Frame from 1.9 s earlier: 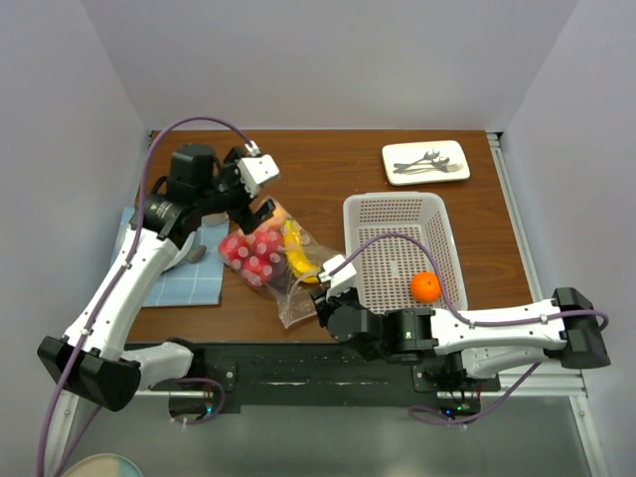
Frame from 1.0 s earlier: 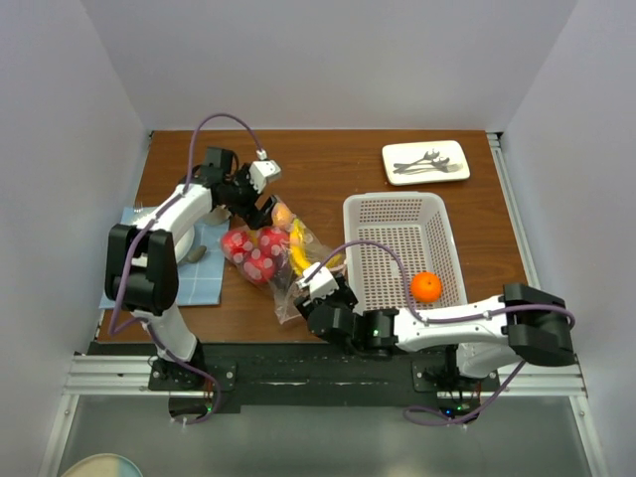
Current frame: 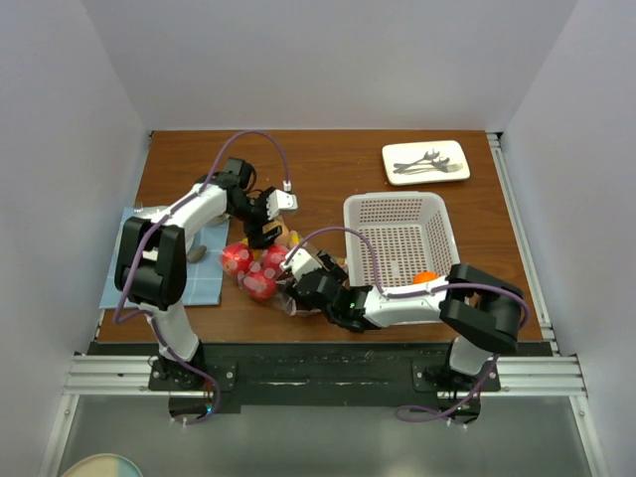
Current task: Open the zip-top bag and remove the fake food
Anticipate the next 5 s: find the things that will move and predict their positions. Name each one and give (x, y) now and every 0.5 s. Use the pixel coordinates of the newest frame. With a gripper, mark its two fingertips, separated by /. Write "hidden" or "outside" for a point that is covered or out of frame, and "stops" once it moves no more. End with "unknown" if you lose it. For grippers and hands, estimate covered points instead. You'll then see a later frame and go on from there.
clear polka-dot zip-top bag: (281, 268) (281, 269) (287, 278) (286, 285) (279, 286) stops
yellow banana bunch: (307, 257) (307, 257) (311, 282) (310, 300) (339, 275) (398, 238) (386, 247) (378, 254) stops
round red fruit: (259, 283) (256, 283) (270, 281) (274, 286) (271, 303) (277, 314) (276, 315) (275, 314) (274, 314) (278, 319) (282, 323)
purple eggplant: (284, 287) (282, 289) hidden hidden hidden (298, 293) (298, 295) (297, 297) (298, 299) (300, 303) hidden
round red fruit: (276, 259) (274, 263) hidden hidden (273, 281) (266, 285) (266, 285) (267, 285) (270, 286) (276, 291) (277, 295)
yellow pear: (256, 248) (255, 246) hidden hidden hidden (257, 254) (259, 254) (260, 254) (264, 256) (275, 264) (273, 268)
yellow-orange peach: (277, 234) (276, 236) (288, 245) (292, 249) (285, 245) (281, 241) (279, 241) (279, 240) (284, 239) (292, 244) (287, 246)
orange fruit: (425, 287) (425, 287) (435, 287) (441, 287) stops
robot's left gripper: (271, 223)/(274, 249) (277, 224)/(279, 252) (279, 232)/(282, 258) (278, 236)/(282, 261) (270, 239)/(275, 264) (274, 213)/(281, 242) (233, 218)/(245, 245) (242, 233)/(252, 257) (252, 243)/(252, 243) (265, 248)/(265, 248) (251, 256)/(251, 256)
robot's right gripper: (304, 285)/(324, 266) (302, 285)/(312, 275) (312, 314)/(324, 300) (319, 321)/(330, 307) (355, 284)/(369, 270) (391, 264)/(411, 258) (376, 269)/(399, 259) (359, 294)/(374, 281) (334, 330)/(340, 321) (309, 340)/(314, 332) (301, 350)/(302, 349)

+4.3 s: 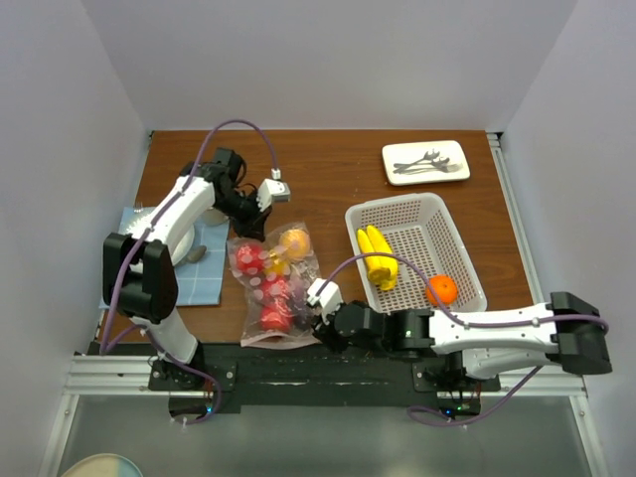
round red fruit: (276, 318) (280, 322) (284, 326) (289, 329) (289, 335) (289, 336) hidden (399, 266) hidden hidden (396, 305)
round red fruit: (275, 290) (277, 294) (278, 297) (279, 301) (278, 309) (281, 308) (285, 306) (284, 307) (284, 307) (282, 305) (283, 300)
yellow pear: (276, 262) (274, 267) (271, 271) (269, 276) (268, 278) (271, 279) (274, 280) (275, 280) (275, 280) (274, 278) (272, 275)
red apple: (249, 257) (246, 263) (243, 269) (240, 275) (240, 280) (242, 283) (244, 283) (244, 282) (245, 281) (245, 277) (242, 274)
yellow-orange peach: (294, 243) (289, 246) (283, 248) (278, 250) (276, 253) (276, 254) (277, 254) (279, 253) (280, 253) (279, 251) (273, 246)
robot's left gripper: (265, 239)/(265, 239) (254, 256)/(254, 256) (247, 259)/(247, 259) (249, 260)/(249, 260) (251, 265)/(251, 265) (250, 267)/(250, 267) (249, 267)/(249, 267) (251, 263)/(251, 263) (253, 261)/(253, 261) (254, 261)/(254, 261) (246, 258)/(246, 258)
robot's right gripper: (313, 334)/(319, 325) (301, 350)/(303, 346) (300, 351)/(300, 351) (292, 364)/(308, 332) (273, 339)/(296, 312) (293, 340)/(315, 315) (305, 321)/(325, 300) (384, 264)/(414, 260) (339, 279)/(370, 261) (306, 332)/(306, 332) (304, 323)/(319, 306)

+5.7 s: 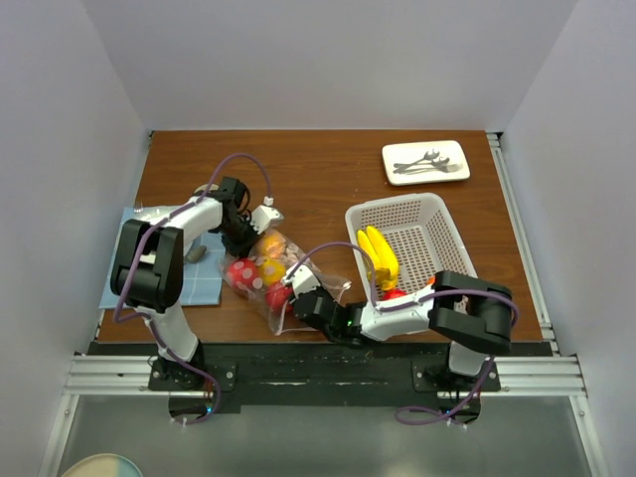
clear polka-dot zip-top bag: (280, 281) (280, 273) (281, 269) (284, 269) (287, 271) (283, 272) (281, 268) (282, 270) (282, 272) (272, 260) (285, 261)
purple eggplant: hidden (329, 305) (373, 272) hidden (412, 261) (417, 258) (420, 256) (420, 256) (420, 256) (420, 256) hidden
round red fruit: (281, 297) (281, 286) (282, 281) (288, 281) (292, 287) (293, 288) (294, 283) (295, 281) (297, 283) (319, 275) hidden
yellow pear: (271, 272) (271, 263) (270, 258) (274, 259) (278, 264) (279, 265) (280, 260) (284, 257) (285, 258) (274, 252) (289, 254)
red apple: (242, 274) (240, 264) (239, 259) (245, 255) (249, 261) (249, 264) (251, 263) (257, 269) (259, 274) (249, 263) (264, 265)
yellow-orange peach: (271, 244) (271, 236) (270, 232) (277, 231) (277, 236) (276, 237) (274, 234) hidden hidden (266, 230) (278, 230)
robot's left gripper: (245, 259)/(245, 259) (244, 236)/(244, 236) (241, 240)/(241, 240) (245, 229)/(245, 229) (246, 236)/(246, 236) (245, 239)/(245, 239) (245, 240)/(245, 240) (259, 260)/(259, 260) (261, 263)/(261, 263) (246, 249)/(246, 249) (255, 245)/(255, 245)
robot's right gripper: (302, 299)/(311, 291) (318, 307)/(330, 296) (371, 304)/(386, 296) (383, 253)/(418, 247) (352, 224)/(369, 214) (325, 306)/(325, 306) (311, 296)/(317, 285) (291, 296)/(310, 269) (286, 292)/(300, 273) (310, 288)/(328, 266) (380, 230)/(415, 227)

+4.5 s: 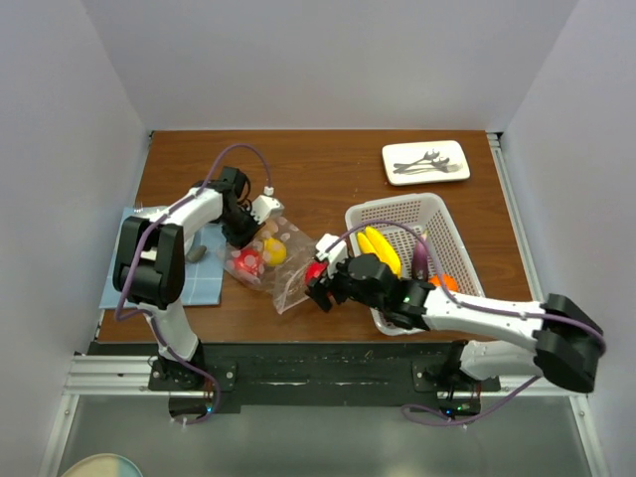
clear polka-dot zip-top bag: (271, 260) (284, 261) (288, 261) (283, 250) (284, 257) (285, 265) stops
round red fruit: (319, 275) hidden hidden (403, 236) (403, 236) (403, 236) (402, 236) (403, 236) (404, 236) hidden (400, 230)
yellow pear: (273, 251) (288, 254) (296, 255) (303, 254) (303, 260) (303, 266) hidden hidden (388, 247) (419, 253) (415, 253)
red apple: (247, 262) (263, 265) (272, 268) (276, 262) (276, 268) (275, 273) (265, 272) (269, 272) (270, 269) stops
yellow-orange peach: (265, 230) (277, 230) (281, 233) (283, 233) (283, 239) (282, 245) hidden (292, 245) stops
robot's left gripper: (246, 249)/(246, 249) (254, 247)/(254, 247) (257, 241)/(257, 241) (258, 218)/(258, 218) (253, 239)/(253, 239) (262, 252)/(262, 252) (269, 260)/(269, 260) (260, 255)/(260, 255) (260, 255)/(260, 255) (260, 255)/(260, 255) (262, 246)/(262, 246)
robot's right gripper: (307, 290)/(324, 267) (380, 228)/(415, 225) (338, 246)/(361, 229) (312, 290)/(318, 283) (310, 290)/(332, 272) (293, 281)/(319, 259) (284, 271)/(300, 256) (305, 274)/(324, 256) (379, 239)/(416, 236) (341, 254)/(365, 239) (311, 283)/(313, 280)

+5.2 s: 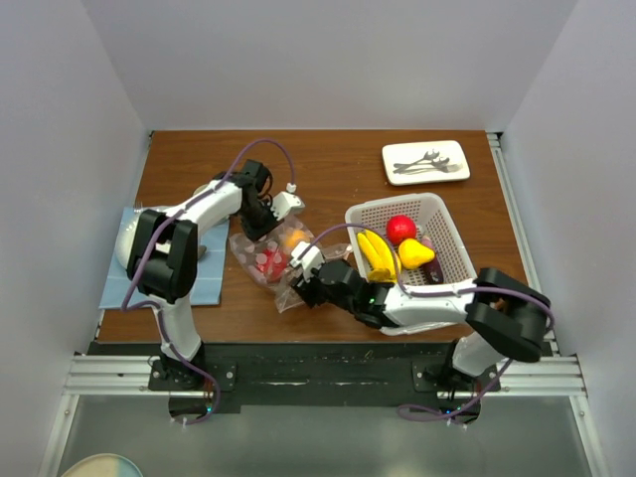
clear polka-dot zip-top bag: (284, 261) (276, 271) (270, 269) (282, 268) (301, 257) (309, 255) (309, 262) (306, 262) (303, 258) (305, 258) (310, 259)
yellow banana bunch: (380, 256) (380, 256) (380, 256) (380, 256) (385, 254) (397, 251) stops
round red fruit: hidden (396, 305) (396, 305) hidden hidden (418, 298) (418, 298) (418, 298) (418, 298) (418, 298) hidden
purple eggplant: (431, 261) (431, 261) (431, 261) (431, 261) (435, 260) (448, 257) stops
round red fruit: (400, 230) (400, 230) (400, 230) (400, 230) (405, 228) (418, 224) (425, 222) stops
yellow pear: (415, 253) (415, 253) (415, 253) (415, 253) (419, 252) (432, 248) stops
red apple: (272, 263) (261, 271) (264, 275) (291, 276) (337, 260) (352, 254) (322, 265) (317, 263) (315, 262) stops
yellow-orange peach: (295, 241) (289, 244) hidden (292, 247) (309, 247) (306, 240) (304, 240) (303, 239) (306, 236) (309, 234) (320, 232)
white perforated basket: (414, 261) (414, 261) (414, 261) (414, 261) (418, 260) (431, 257) stops
orange fruit: hidden (444, 294) hidden hidden (449, 296) (461, 291) stops
robot's left gripper: (263, 244)/(263, 244) (260, 264)/(260, 264) (265, 265)/(265, 265) (262, 262)/(262, 262) (264, 257)/(264, 257) (263, 256)/(263, 256) (256, 255)/(256, 255) (254, 245)/(254, 245) (257, 200)/(271, 226) (273, 220)/(289, 242) (293, 218)/(304, 243)
robot's right gripper: (295, 287)/(307, 272) (271, 286)/(293, 261) (252, 284)/(274, 259) (278, 288)/(294, 270) (331, 277)/(352, 260) (356, 261)/(390, 251) (378, 246)/(406, 243) (352, 263)/(358, 260) (336, 274)/(343, 271) (319, 286)/(338, 275) (307, 284)/(334, 265)

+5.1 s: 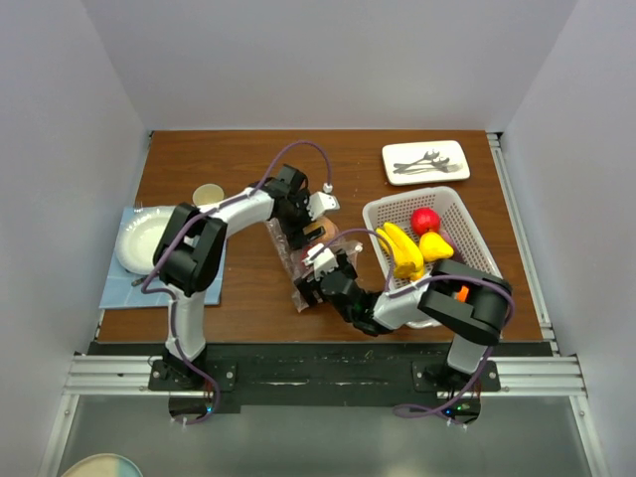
clear polka-dot zip-top bag: (311, 259) (308, 261) (302, 261) (298, 265) (301, 260) (300, 260) (299, 257) (297, 257) (297, 263) (297, 272) (296, 279)
red apple: (313, 258) (313, 263) (333, 265) (390, 244) (396, 250) stops
yellow-orange peach: (321, 232) hidden (314, 234) (309, 237) (309, 236) (310, 236) (314, 236) hidden hidden hidden (360, 245)
robot's left gripper: (296, 221)/(305, 248) (294, 227)/(300, 255) (279, 226)/(289, 253) (274, 230)/(285, 256) (279, 197)/(293, 222) (287, 204)/(303, 225) (291, 199)/(307, 220) (303, 210)/(316, 234) (304, 233)/(312, 256) (291, 244)/(300, 268) (284, 238)/(294, 263)
robot's right gripper: (304, 281)/(331, 262) (307, 268)/(325, 255) (319, 276)/(340, 259) (387, 243)/(418, 244) (381, 225)/(418, 224) (336, 256)/(336, 256) (315, 274)/(324, 267) (304, 271)/(331, 253) (304, 273)/(332, 256) (312, 267)/(335, 252) (358, 239)/(388, 232)

